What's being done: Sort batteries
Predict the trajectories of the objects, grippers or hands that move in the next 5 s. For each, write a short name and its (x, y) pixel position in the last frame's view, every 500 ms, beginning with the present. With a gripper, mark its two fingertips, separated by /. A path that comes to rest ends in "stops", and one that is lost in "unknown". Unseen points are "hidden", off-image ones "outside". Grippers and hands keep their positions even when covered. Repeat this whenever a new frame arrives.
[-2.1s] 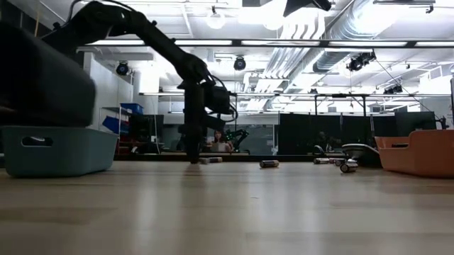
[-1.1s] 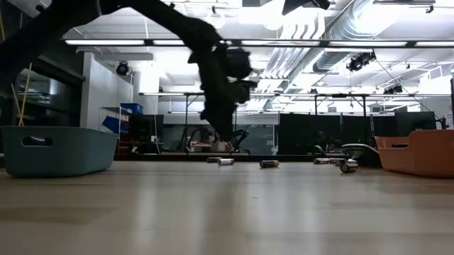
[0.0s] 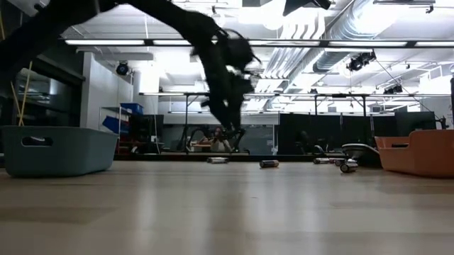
black and silver battery: (219, 160) (212, 159) (214, 159) (256, 163) (295, 166) (335, 168) (363, 170) (379, 170) stops
black and copper battery: (269, 164) (269, 164) (269, 164) (270, 165) (268, 166) (265, 166) (260, 167) (257, 167) (257, 167) (258, 167) (308, 144)
black and copper battery: (349, 168) (349, 168) (349, 168) (350, 168) (358, 169) (369, 169) (392, 170) (405, 171) stops
silver battery: (350, 165) (350, 165) (350, 165) (351, 166) (352, 167) (354, 168) (373, 169) (387, 169) stops
robot's left gripper: (229, 134)/(237, 134) (210, 150)/(216, 149) (207, 163)/(213, 163) (205, 165)/(205, 165) (198, 160)/(198, 160) (209, 59)/(209, 59) (192, 46)/(192, 46) (191, 50)/(191, 50) (191, 51)/(191, 51) (191, 51)/(191, 51) (194, 38)/(194, 38)
robot's right gripper: (283, 17)/(283, 17) (283, 17)/(283, 17) (283, 18)/(284, 18) (284, 18)/(284, 18) (290, 24)/(290, 24) (326, 109)/(328, 112) (361, 156)/(350, 155) (383, 192)/(366, 184) (272, 139)/(271, 138) (258, 174)/(265, 172) (287, 138)/(288, 138)

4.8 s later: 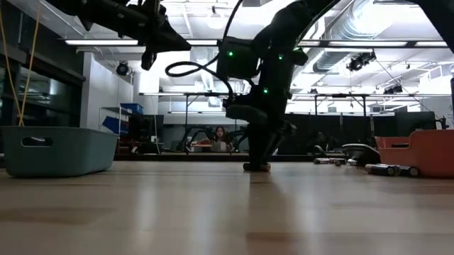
black and copper battery: (257, 167) (384, 109) hidden hidden hidden hidden hidden hidden hidden hidden hidden
black and silver battery: (321, 161) (321, 161) (321, 161) (321, 161) (321, 161) (321, 161) (314, 161) stops
black and copper battery: (337, 161) (337, 161) (337, 161) (337, 161) (337, 161) (338, 161) (342, 109) (392, 114) hidden hidden hidden
robot's left gripper: (191, 48)/(191, 48) (195, 31)/(195, 31) (194, 34)/(194, 34) (194, 34)/(194, 34) (194, 34)/(194, 34) (194, 34)/(194, 34) (195, 30)/(195, 30) stops
robot's right gripper: (265, 178)/(266, 177) (379, 103)/(380, 104) (427, 135)/(440, 137) (348, 113)/(366, 114) (333, 156)/(343, 156) (335, 166)/(340, 165) (324, 121)/(326, 121) (432, 105)/(434, 105) (430, 139)/(445, 139) (314, 110)/(332, 114) (300, 163)/(315, 167)

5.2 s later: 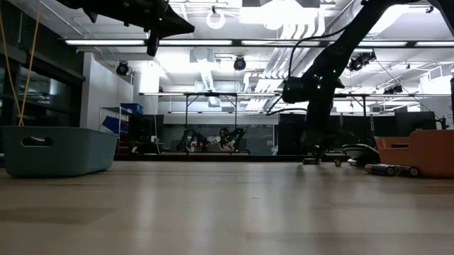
black and silver battery: (311, 161) (311, 161) (272, 164) (138, 118) (90, 118) hidden hidden hidden hidden hidden hidden
robot's left gripper: (195, 30)/(195, 30) (195, 30)/(195, 30) (194, 33)/(194, 33) (198, 12)/(198, 12) outside outside (69, 25)/(69, 25) outside outside outside outside
robot's right gripper: (303, 166)/(318, 169) (316, 172)/(319, 173) (277, 166)/(279, 167) (149, 119)/(151, 123) (82, 99)/(91, 114) (200, 110)/(206, 121) (302, 107)/(307, 115) (358, 126)/(363, 136) (343, 121)/(349, 132) (340, 121)/(347, 132) (338, 121)/(346, 132)

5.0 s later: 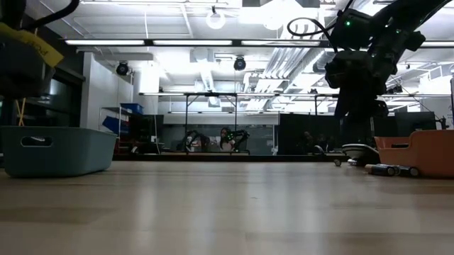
robot's left gripper: outside outside (225, 78)/(227, 76) (312, 82)/(313, 80) (392, 72)/(394, 70) (402, 95)/(419, 79) (268, 84)/(274, 68) outside outside outside (109, 136)/(110, 135)
robot's right gripper: (338, 121)/(346, 132) (336, 116)/(343, 129) (311, 57)/(315, 77) outside/(311, 16) (313, 2)/(314, 21) (313, 1)/(314, 20) (312, 2)/(313, 22) (311, 26)/(315, 44) (312, 32)/(317, 49) (315, 43)/(321, 59) (320, 49)/(326, 66)

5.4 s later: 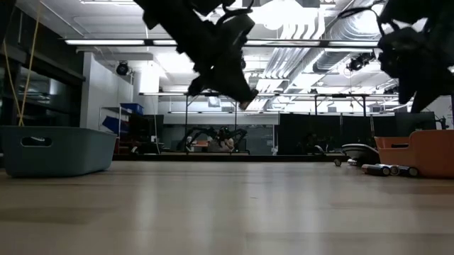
black and silver battery: (376, 170) (376, 170) (376, 170) (372, 170) (345, 170) (305, 170) (267, 170) (233, 170) (204, 170) (183, 170) (171, 170)
black and copper battery: (404, 171) (404, 171) (404, 171) (400, 171) (374, 172) (336, 172) (299, 172) (265, 173) (233, 174) (208, 174) (190, 175)
silver battery: (387, 169) (387, 169) (387, 169) (382, 169) (355, 169) (314, 169) (276, 169) (245, 169) (218, 169) (199, 169) (188, 169)
black and copper battery: (248, 99) (243, 72) (238, 66) (246, 52) (286, 54) (344, 72) (388, 90) hidden hidden hidden hidden
orange plastic basket: (424, 153) (424, 153) (424, 153) (419, 149) (413, 148) (408, 152) (405, 154) stops
robot's left gripper: (247, 105)/(249, 103) (249, 70)/(250, 69) (234, 72)/(234, 71) (245, 52)/(245, 52) (263, 55)/(264, 54) (313, 69)/(314, 68) (376, 114)/(383, 110) (278, 99)/(287, 88) (191, 138)/(207, 125) (179, 146)/(207, 135) (164, 173)/(194, 167)
robot's right gripper: (405, 107)/(416, 115) (453, 121)/(453, 121) outside outside (445, 151)/(445, 151) (397, 86)/(397, 86) (375, 55)/(375, 55) (363, 53)/(363, 53) (358, 57)/(358, 57) (358, 61)/(358, 61) (354, 60)/(354, 60)

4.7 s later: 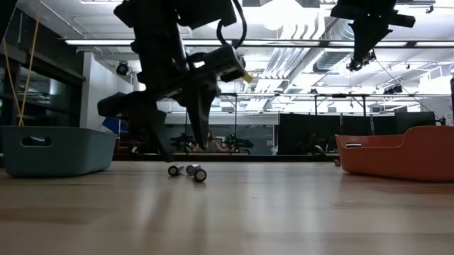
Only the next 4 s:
black and silver battery: (176, 170) (167, 170) (165, 170) (163, 170) stops
black and copper battery: (199, 174) (184, 175) hidden hidden hidden hidden hidden hidden hidden
silver battery: (193, 169) (185, 169) (183, 169) (180, 169) stops
robot's left gripper: (171, 159)/(201, 150) (166, 183)/(197, 177) (175, 185)/(179, 184) (316, 102)/(318, 100) (367, 109)/(377, 99) (293, 97)/(304, 82) (223, 66)/(232, 50) (214, 74)/(223, 58) (213, 77)/(221, 62)
robot's right gripper: (357, 61)/(357, 61) (351, 59)/(351, 59) (351, 59)/(351, 59) (335, 56)/(335, 56) (322, 49)/(322, 49) (330, 74)/(331, 74) (324, 144)/(331, 143) (329, 158)/(338, 155) (331, 169)/(340, 166)

